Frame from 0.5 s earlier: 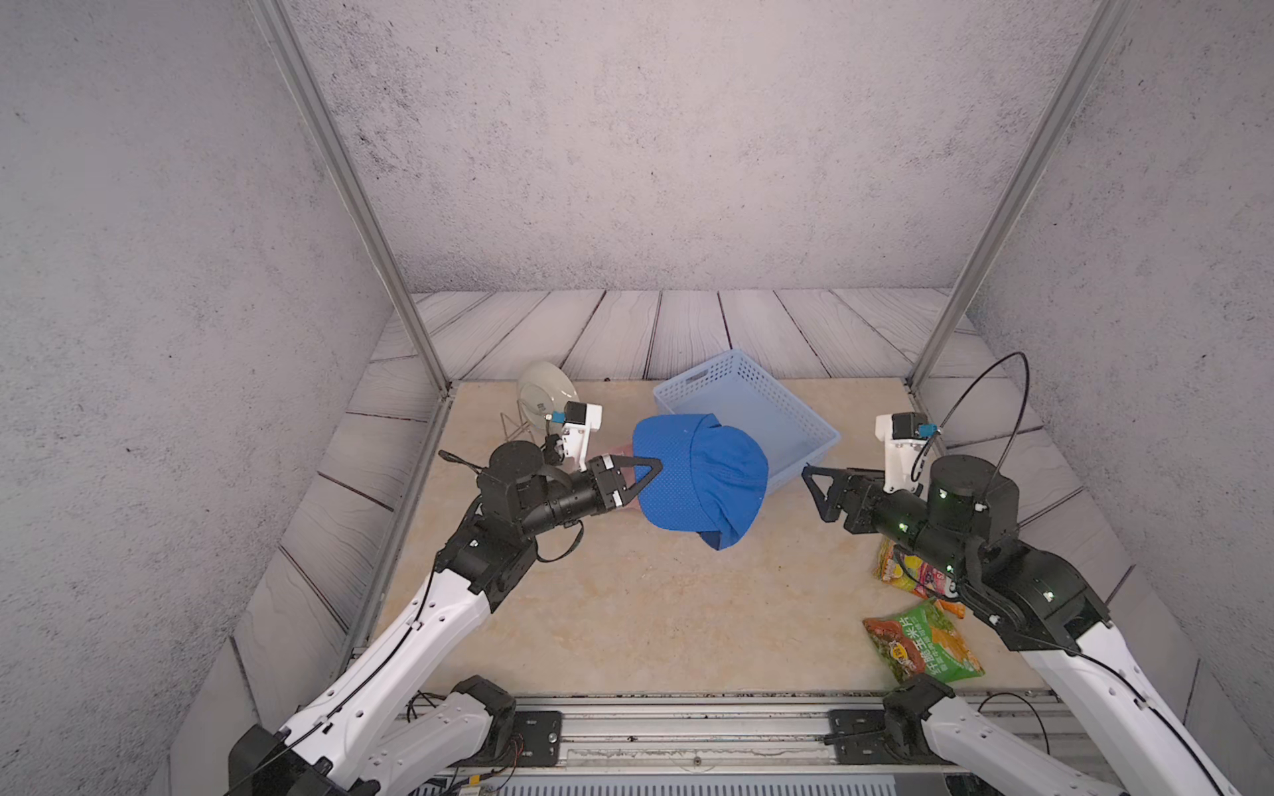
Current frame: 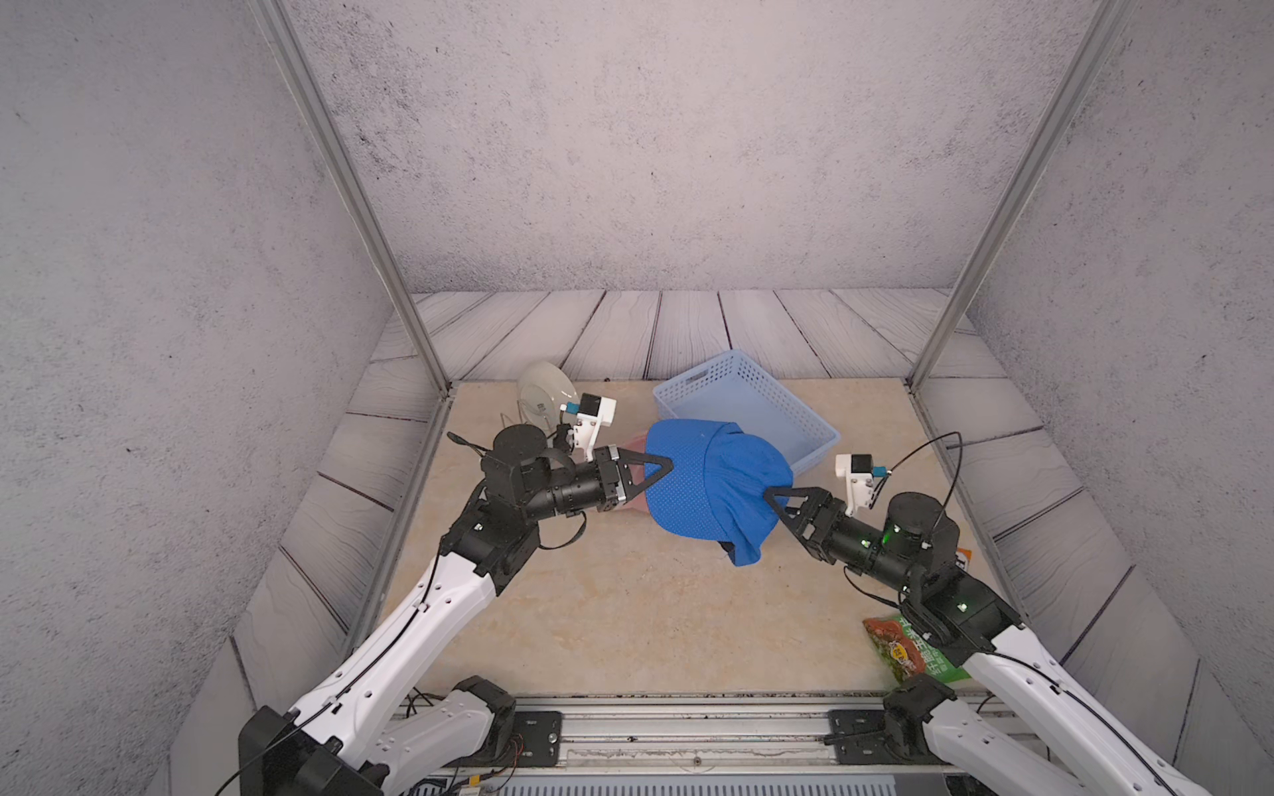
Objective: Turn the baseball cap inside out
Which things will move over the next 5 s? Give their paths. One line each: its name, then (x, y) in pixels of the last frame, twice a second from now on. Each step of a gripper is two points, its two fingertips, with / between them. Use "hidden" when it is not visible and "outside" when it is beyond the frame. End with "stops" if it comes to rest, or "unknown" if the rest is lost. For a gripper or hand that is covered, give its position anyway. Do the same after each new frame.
blue baseball cap: (717, 484) (705, 494) (693, 505) (705, 500) (713, 497) (688, 511) (680, 508) (664, 489) (667, 484) (671, 490) (677, 513)
robot's left gripper: (670, 464)/(671, 463) (654, 478)/(655, 478) (645, 489)/(646, 488) (661, 474)/(662, 473) (662, 467)/(663, 466) (617, 484)/(617, 483) (613, 477)/(613, 476) (610, 470)/(611, 469) (621, 465)/(622, 464) (623, 470)/(623, 469) (623, 494)/(624, 493)
robot's right gripper: (766, 493)/(779, 510) (773, 493)/(774, 494) (785, 531)/(815, 529) (769, 553)/(792, 536) (764, 532)/(767, 528) (783, 551)/(784, 550) (764, 551)/(784, 529) (764, 490)/(782, 505) (729, 494)/(739, 511) (730, 499)/(735, 507) (741, 506)/(744, 508)

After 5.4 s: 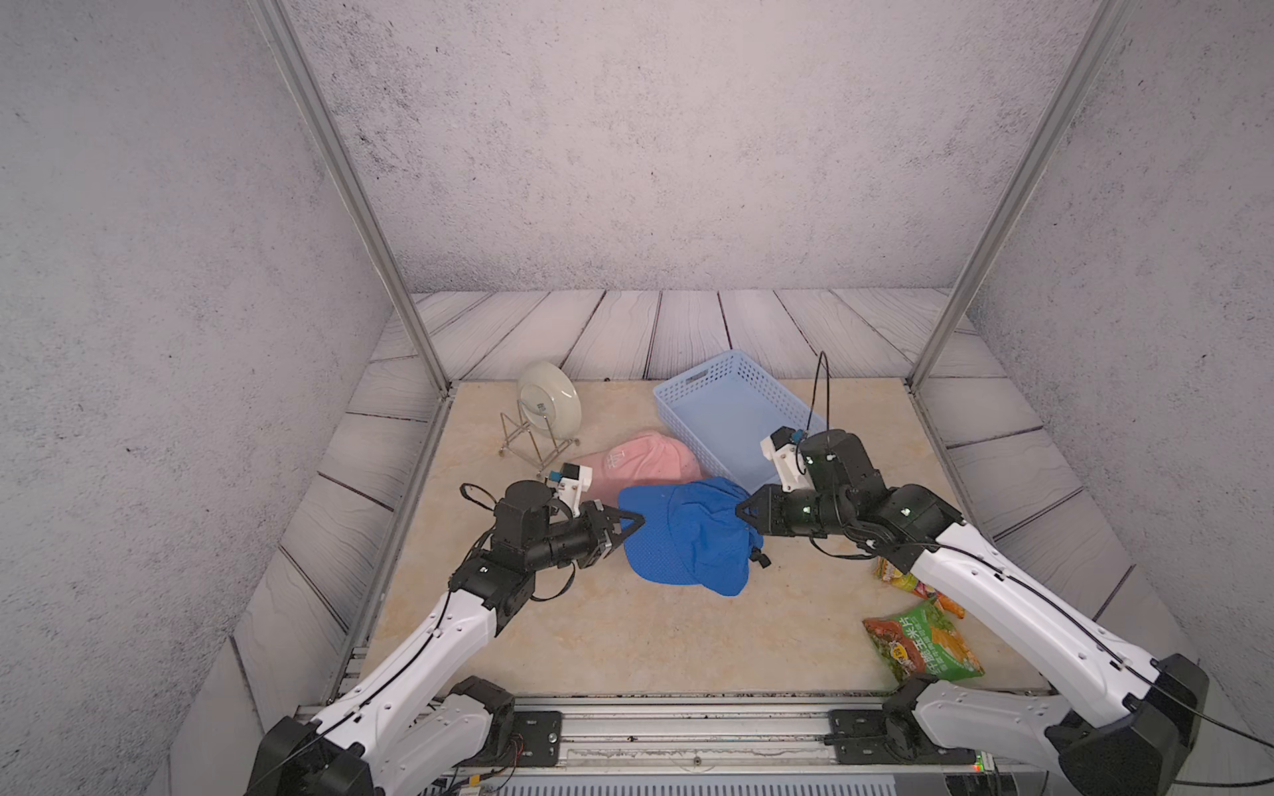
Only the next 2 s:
blue baseball cap: (689, 533) (699, 583) stops
robot's left gripper: (640, 521)/(642, 519) (564, 571)/(590, 531) (515, 529)/(563, 508) (449, 534)/(498, 511) (482, 507)/(530, 500)
robot's right gripper: (737, 512)/(741, 512) (702, 545)/(731, 540) (767, 500)/(820, 496) (865, 481)/(916, 501) (838, 494)/(888, 500)

